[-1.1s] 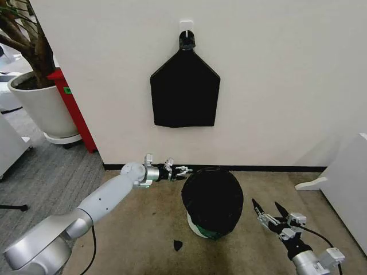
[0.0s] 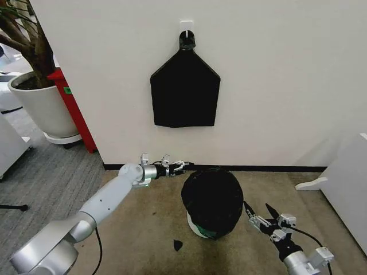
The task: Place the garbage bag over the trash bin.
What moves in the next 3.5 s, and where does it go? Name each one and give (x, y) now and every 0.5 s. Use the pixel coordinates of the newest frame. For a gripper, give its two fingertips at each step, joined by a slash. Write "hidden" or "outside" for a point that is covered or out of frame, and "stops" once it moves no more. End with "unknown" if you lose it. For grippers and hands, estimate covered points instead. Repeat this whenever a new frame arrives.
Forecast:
robot's left gripper: (185, 173)/(193, 165) (188, 181)/(197, 174) (188, 182)/(197, 176) (187, 193)/(196, 188) (183, 197)/(193, 192) (159, 171)/(169, 166) (123, 150)/(144, 155) (78, 190)/(110, 190)
robot's right gripper: (264, 203)/(247, 202) (259, 206)/(242, 206) (258, 206)/(240, 206) (258, 207)/(240, 207) (255, 207)/(237, 207) (259, 201)/(241, 201) (286, 192)/(261, 188) (284, 196)/(259, 196)

